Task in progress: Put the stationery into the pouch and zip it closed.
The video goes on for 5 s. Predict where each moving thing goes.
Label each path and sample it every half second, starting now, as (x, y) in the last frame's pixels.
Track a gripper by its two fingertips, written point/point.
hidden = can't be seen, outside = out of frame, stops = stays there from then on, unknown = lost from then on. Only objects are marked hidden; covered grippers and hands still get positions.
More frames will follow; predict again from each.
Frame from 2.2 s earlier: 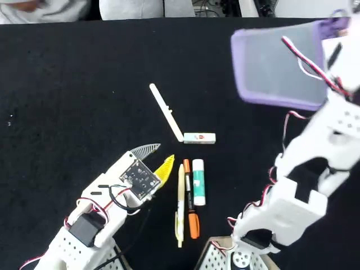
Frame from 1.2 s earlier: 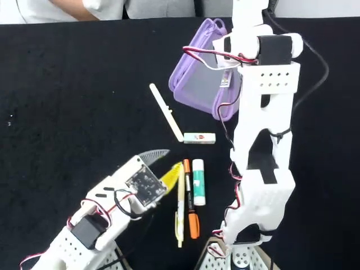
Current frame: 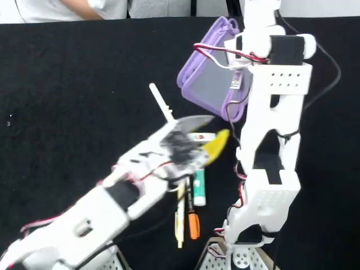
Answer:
purple mesh zipper pouch: (221, 71) (241, 67) (243, 83) (246, 99) (236, 99) (222, 94) (226, 84) (234, 72) (258, 91) (278, 107) (278, 107)
left gripper: (214, 117)/(228, 130) (218, 83)/(230, 92) (224, 86)/(233, 93) (229, 89)/(236, 94) (207, 90)/(213, 94) (177, 91)/(185, 94) (167, 99)/(174, 103) (162, 110)/(169, 114) stops
right gripper: (242, 37)/(248, 38) (276, 42)/(282, 43) (261, 57)/(267, 56) (246, 72)/(252, 69) (236, 67)/(242, 64) (228, 58)/(233, 55) (240, 46)/(246, 44) (257, 33)/(263, 33) (293, 64)/(300, 67) (324, 92)/(331, 97) (332, 104)/(342, 111)

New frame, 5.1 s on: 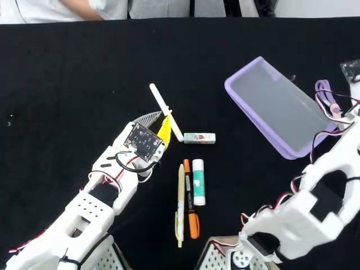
purple mesh zipper pouch: (278, 107) (277, 107) (277, 107) (278, 107) (278, 106) (279, 106) (281, 105) (287, 103) (299, 103) (315, 104) (331, 105)
left gripper: (161, 111)/(168, 116) (161, 111)/(168, 116) (161, 111)/(168, 116) (161, 112)/(168, 116) (162, 114)/(169, 119) (166, 118)/(172, 122) stops
right gripper: (334, 107)/(344, 114) (328, 107)/(341, 116) (326, 102)/(336, 110) (332, 103)/(337, 107) (342, 106)/(347, 109) (345, 110)/(350, 113) (346, 113)/(351, 117) outside outside outside outside

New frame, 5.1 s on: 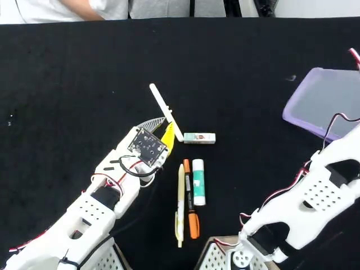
purple mesh zipper pouch: (335, 105) (356, 114) (338, 106) (296, 108) (253, 137) (260, 148) (262, 148) (263, 149) stops
left gripper: (166, 118)/(172, 122) (166, 118)/(172, 122) (163, 116)/(170, 120) (151, 108)/(159, 112) (142, 105)/(150, 108) (146, 109)/(153, 112) (169, 129)/(175, 134) (191, 142)/(197, 147) (208, 144)/(216, 151) (212, 153)/(226, 168) (208, 158)/(222, 173)
right gripper: outside outside outside (296, 31)/(304, 32) (237, 82)/(244, 81) (233, 115)/(240, 114) (232, 121)/(239, 119) (232, 125)/(239, 123) stops

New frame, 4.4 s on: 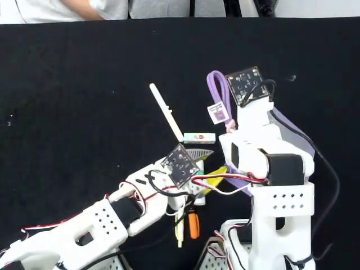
purple mesh zipper pouch: (267, 151) (265, 149) (265, 149) (265, 149) (268, 147) (271, 146) (272, 145) (263, 134) (249, 117) (250, 117) (257, 123)
left gripper: (214, 151)/(227, 167) (207, 161)/(221, 175) (210, 148)/(224, 163) (210, 148)/(224, 163) (214, 148)/(227, 161) (217, 147)/(229, 159) (222, 142)/(228, 150) (216, 131)/(219, 136) (203, 121)/(207, 126) (205, 123)/(209, 128) (214, 131)/(217, 136)
right gripper: (232, 126)/(238, 124) (232, 126)/(238, 124) (232, 126)/(238, 124) (232, 126)/(238, 124) (233, 127)/(240, 125) (233, 130)/(240, 128) (235, 132)/(241, 130) (261, 132)/(268, 132) (292, 133)/(299, 134) (310, 137)/(317, 139) (301, 138)/(308, 139)

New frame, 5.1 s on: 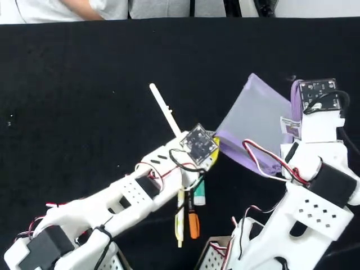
purple mesh zipper pouch: (258, 124) (263, 128) (272, 124) (255, 110) (233, 95) (200, 77) (119, 65) (37, 97) (32, 115) (34, 120) (43, 120)
left gripper: (216, 132)/(219, 137) (229, 152)/(232, 157) (235, 130)/(240, 142) (218, 107)/(223, 119) (196, 86)/(201, 96) (162, 66)/(168, 73) (79, 62)/(87, 68) (2, 101)/(9, 108) (5, 124)/(12, 130) (7, 130)/(14, 135) (15, 130)/(21, 135)
right gripper: (300, 138)/(307, 139) (297, 137)/(303, 138) (295, 137)/(304, 138) (294, 137)/(307, 139) (293, 137)/(310, 139) (284, 135)/(304, 136) (233, 122)/(253, 118) (177, 116)/(195, 106) (165, 120)/(181, 110) (164, 121)/(176, 113) (169, 118)/(175, 115)

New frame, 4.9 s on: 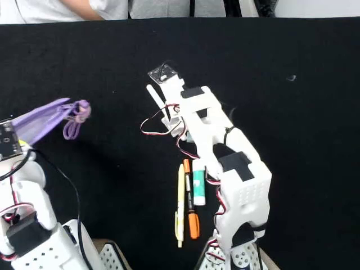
purple mesh zipper pouch: (38, 121) (61, 116) (107, 125) (112, 121) (105, 119) (97, 116) stops
white pen: (165, 111) (172, 97) (181, 67) (181, 47) (155, 42) (115, 61) (118, 61) (102, 60) (97, 67) hidden hidden
left gripper: (11, 131)/(18, 137) (29, 124)/(35, 128) (70, 120)/(75, 128) (79, 117)/(85, 122) (70, 113)/(76, 119) (64, 109)/(70, 115) stops
right gripper: (168, 121)/(173, 118) (175, 109)/(181, 105) (188, 94)/(195, 91) (184, 79)/(194, 75) (154, 70)/(165, 64) (113, 90)/(126, 81) (104, 93)/(119, 85) (93, 92)/(107, 84) (86, 95)/(101, 83) (83, 96)/(98, 82) (102, 92)/(115, 74)

